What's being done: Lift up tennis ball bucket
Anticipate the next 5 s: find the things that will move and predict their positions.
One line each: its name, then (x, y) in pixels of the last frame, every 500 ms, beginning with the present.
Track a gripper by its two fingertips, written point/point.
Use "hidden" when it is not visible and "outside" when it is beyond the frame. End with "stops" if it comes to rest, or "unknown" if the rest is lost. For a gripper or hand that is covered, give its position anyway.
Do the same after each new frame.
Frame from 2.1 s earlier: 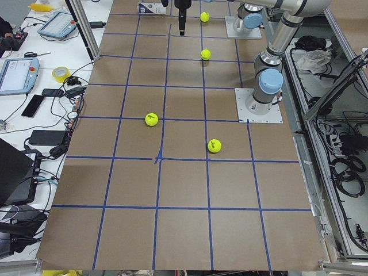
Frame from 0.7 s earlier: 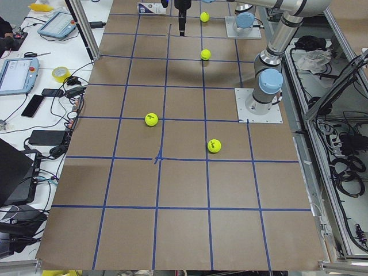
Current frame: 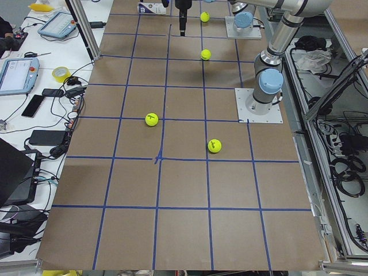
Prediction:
white tennis ball can: (152, 9) (152, 9) (152, 9) (152, 9) (151, 9) (150, 11) (148, 12) (148, 21) (147, 31) (152, 39) (158, 46)
robot's right gripper: (143, 4)/outside (142, 10)/(144, 3) (142, 14)/(144, 7) (142, 15)/(144, 8) (143, 15)/(144, 10) (141, 16)/(140, 11) (141, 23)/(138, 18) (143, 31)/(138, 27) (148, 43)/(140, 40) (154, 54)/(146, 52) (162, 61)/(153, 60)

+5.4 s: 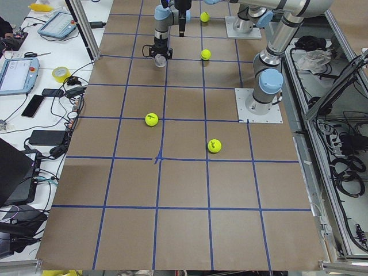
white tennis ball can: (162, 52) (163, 57) (165, 61) (167, 65) stops
robot's left gripper: (182, 37)/(182, 26) (182, 37)/(182, 26) (182, 37)/(181, 26) (182, 37)/(182, 26) (182, 38)/(182, 27) (179, 40)/(180, 27) (170, 47)/(170, 31) (157, 56)/(156, 40) (156, 74)/(156, 58) (163, 78)/(162, 64) (164, 75)/(163, 62)
robot's right gripper: (166, 64)/(157, 63) (168, 68)/(159, 67) (172, 72)/(162, 71) (173, 72)/(159, 70) (168, 66)/(155, 63) (159, 43)/(146, 39) (159, 18)/(148, 13) outside outside outside outside

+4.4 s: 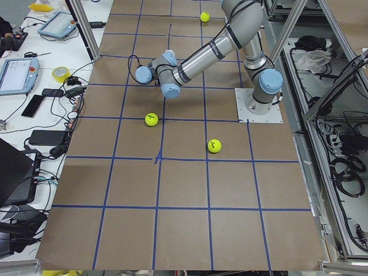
white tennis ball can: (167, 66) (167, 65) (167, 65) (167, 65) (164, 52) (160, 44) (154, 47) (147, 51) (144, 54) (143, 58) (142, 61)
robot's left gripper: (162, 78)/(161, 64) (164, 75)/(163, 62) (166, 74)/(164, 64) (164, 67)/(164, 65) (162, 51)/(162, 51) (157, 32)/(157, 32) (149, 32)/(149, 32) (148, 37)/(148, 37) (145, 44)/(145, 44) (145, 47)/(146, 45) (144, 38)/(151, 33)

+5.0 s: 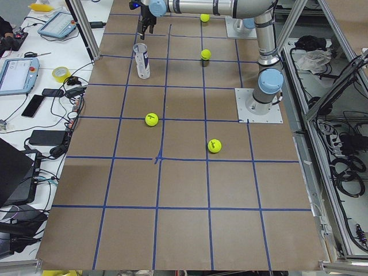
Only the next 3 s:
robot's left gripper: (143, 40)/(151, 34) (151, 26)/(159, 20) (172, 29)/(178, 21) (177, 37)/(181, 28) (170, 41)/(172, 31) (169, 39)/(169, 28) (170, 39)/(170, 28)

